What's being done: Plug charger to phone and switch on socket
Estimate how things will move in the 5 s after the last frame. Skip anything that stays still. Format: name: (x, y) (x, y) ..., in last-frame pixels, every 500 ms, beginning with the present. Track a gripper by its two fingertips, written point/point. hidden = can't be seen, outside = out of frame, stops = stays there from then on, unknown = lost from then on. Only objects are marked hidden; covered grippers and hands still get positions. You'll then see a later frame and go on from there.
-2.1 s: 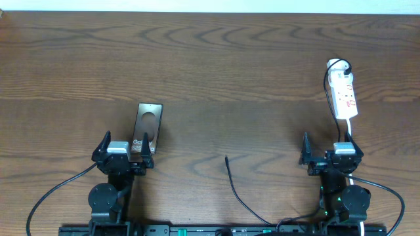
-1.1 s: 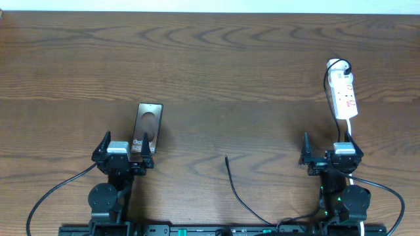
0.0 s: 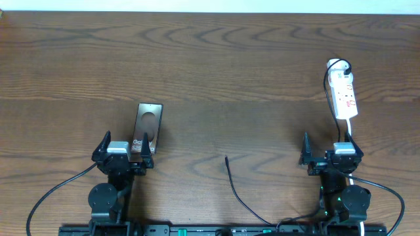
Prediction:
robot's left gripper: (113, 133)/(146, 135) (113, 133)/(146, 135) (113, 132)/(146, 134) (105, 126)/(141, 129) (86, 92)/(129, 95) (84, 49)/(127, 51) (110, 78)/(144, 79) (118, 83)/(151, 84) (120, 98)/(153, 99) (128, 117)/(158, 117) (130, 127)/(159, 127)

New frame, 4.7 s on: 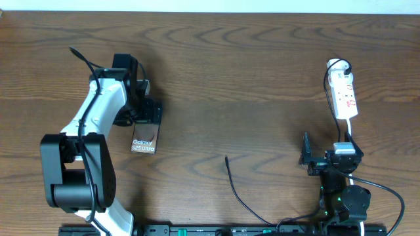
robot's left gripper: (129, 122)/(158, 122) (131, 127)/(159, 127) (131, 126)/(160, 127) (130, 125)/(158, 127) (129, 125)/(158, 127) (131, 125)/(160, 127) (133, 125)/(162, 128) stops

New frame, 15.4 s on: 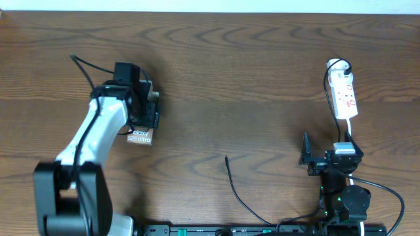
Galaxy smartphone: (143, 118) (149, 109) (163, 104) (180, 100) (185, 100) stops
robot's left gripper: (133, 117)/(155, 120) (140, 108)/(162, 110) (154, 111)/(174, 102) (179, 107)/(188, 88) (186, 109)/(187, 83) stops

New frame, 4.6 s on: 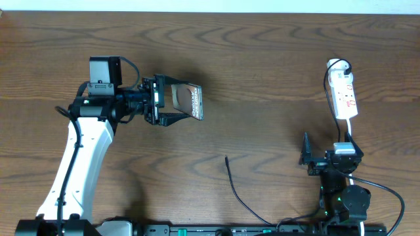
Galaxy smartphone: (187, 100) (184, 100) (183, 100) (183, 99) (180, 98) (172, 102) (160, 110) (162, 112) (175, 113) (181, 114) (182, 114)
robot's left gripper: (189, 110)/(188, 83) (186, 109)/(186, 83) (185, 109)/(185, 83) (185, 109)/(185, 82) (184, 108)/(184, 82) (174, 108)/(175, 82) (160, 120)/(162, 96) (163, 124)/(165, 99) (176, 123)/(178, 98) (182, 125)/(183, 101) (183, 126)/(183, 101)
robot's right gripper: (306, 135)/(343, 133) (306, 135)/(343, 133) (305, 133)/(336, 134) (296, 131)/(326, 125) (271, 87)/(287, 79) (247, 77)/(250, 83) (216, 93)/(224, 98) (187, 107)/(200, 106) (182, 106)/(197, 110) (173, 116)/(188, 116) (174, 117)/(186, 115)

